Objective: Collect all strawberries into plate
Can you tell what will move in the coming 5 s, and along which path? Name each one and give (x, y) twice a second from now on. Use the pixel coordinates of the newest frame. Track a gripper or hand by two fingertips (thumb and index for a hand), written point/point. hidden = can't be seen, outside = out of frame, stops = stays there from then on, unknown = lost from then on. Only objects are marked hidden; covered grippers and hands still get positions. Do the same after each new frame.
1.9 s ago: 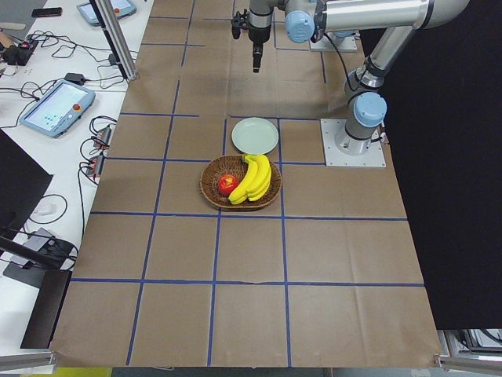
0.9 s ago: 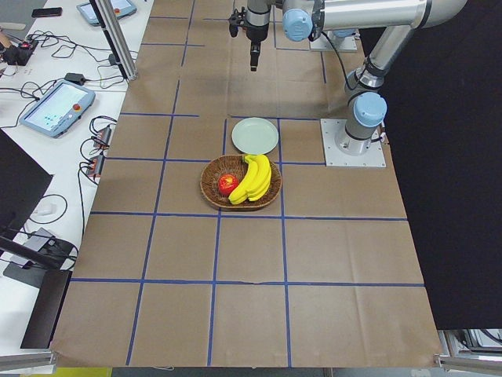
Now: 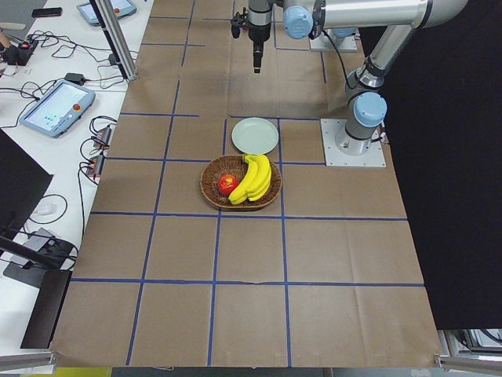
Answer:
robot's right gripper: outside outside outside (250, 10)/outside (253, 28)/(253, 17) (257, 38)/(258, 27) (256, 44)/(257, 35) (256, 46)/(258, 38) (256, 46)/(257, 41) (251, 41)/(251, 37) (241, 47)/(241, 43)

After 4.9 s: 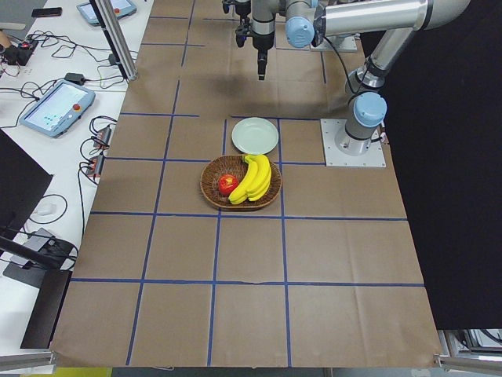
red strawberry: hidden (238, 65) (239, 71) (240, 77) (240, 78) (240, 78) (240, 78) hidden hidden hidden hidden
robot's left gripper: (262, 80)/(263, 65) (262, 83)/(263, 68) (262, 85)/(263, 70) (262, 85)/(262, 71) (257, 87)/(258, 72) (245, 85)/(246, 70) (236, 82)/(237, 67) (232, 82)/(234, 67) (241, 86)/(243, 72) (241, 85)/(242, 73) (241, 81)/(241, 76)
robot's right gripper: (243, 42)/(244, 38) (238, 65)/(239, 61) (241, 79)/(242, 75) (239, 74)/(241, 65) (239, 38)/(240, 28) (240, 20)/(241, 11) (243, 30)/(243, 20) (244, 33)/(244, 25) (247, 34)/(247, 27) (247, 31)/(247, 27) (242, 20)/(242, 17)

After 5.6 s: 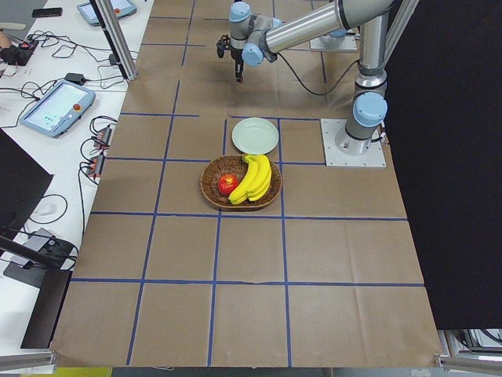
red strawberry: (239, 79) (245, 100) (250, 121) (253, 134) (253, 137) stops
robot's left gripper: (239, 81)/(239, 76) (246, 99)/(246, 94) (255, 125)/(256, 120) (253, 138)/(254, 132) (252, 139)/(253, 131) (250, 134)/(252, 118) (245, 103)/(245, 88) (238, 86)/(239, 72) (239, 89)/(241, 75) (242, 90)/(243, 76) (243, 90)/(244, 80)
robot's right gripper: (240, 22)/(240, 18) (239, 39)/(240, 36) (237, 76)/(238, 72) (236, 85)/(238, 81) (239, 77)/(242, 67) (245, 48)/(245, 37) (256, 20)/(256, 11) (258, 13)/(257, 3) (253, 19)/(252, 10) (254, 23)/(253, 14) (258, 27)/(257, 18)

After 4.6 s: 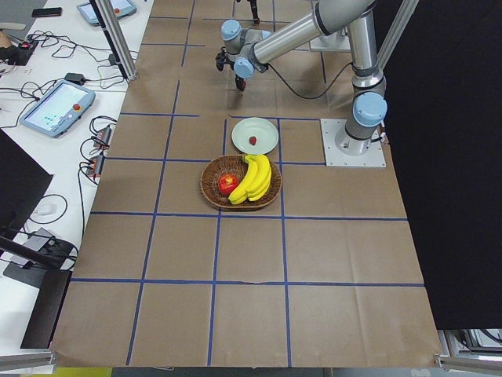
red strawberry: (242, 84) (242, 84) (243, 89) (247, 105) (251, 120) (251, 129) (245, 128) stops
red strawberry: (256, 20) (256, 20) (254, 21) (247, 21) (240, 22) (236, 23) hidden hidden hidden hidden hidden
robot's left gripper: (242, 90)/(243, 77) (244, 89)/(244, 81) (241, 87)/(241, 83) (247, 106)/(248, 101) (255, 131)/(256, 125) (255, 134)/(256, 127) (251, 135)/(254, 120) (248, 132)/(251, 117) (246, 128)/(249, 112) (244, 113)/(246, 98) (243, 94)/(243, 78)
robot's right gripper: (255, 24)/(254, 15) (258, 27)/(257, 18) (258, 25)/(257, 22) (252, 15)/(252, 12) (242, 14)/(242, 11) (235, 36)/(235, 33) (238, 62)/(238, 59) (242, 76)/(243, 72) (244, 80)/(244, 71) (239, 67)/(240, 56) (239, 28)/(240, 18)

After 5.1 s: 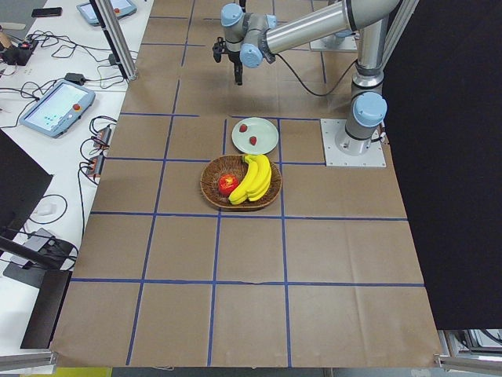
red strawberry: hidden hidden (237, 80) (237, 80) (236, 81) (241, 92) (252, 116) (259, 126) (264, 130) (267, 133) (267, 133)
robot's left gripper: (241, 87)/(241, 72) (236, 78)/(237, 65) (239, 84)/(239, 72) (239, 81)/(239, 75) (237, 79)/(237, 74) (247, 103)/(248, 97) (260, 130)/(261, 124) (264, 135)/(266, 126) (258, 128)/(260, 113) (257, 91)/(259, 76) (259, 65)/(264, 51)
robot's right gripper: (242, 18)/(242, 8) outside outside outside stops

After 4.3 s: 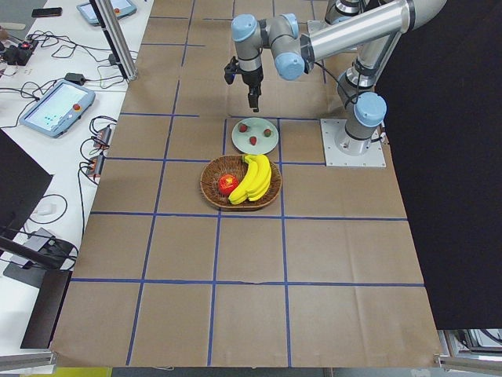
black smartphone: (47, 12) (47, 12) (47, 12) (50, 13) (68, 23) (79, 29) (81, 30) (85, 30) (90, 30) stops
human hand: outside outside outside (48, 19)/(56, 8) (63, 27)/(74, 17) (68, 32)/(79, 23) (64, 31)/(70, 25) outside outside outside outside
robot's left gripper: (257, 110)/(259, 95) (259, 69)/(262, 55) (254, 64)/(260, 51) (251, 64)/(256, 51) stops

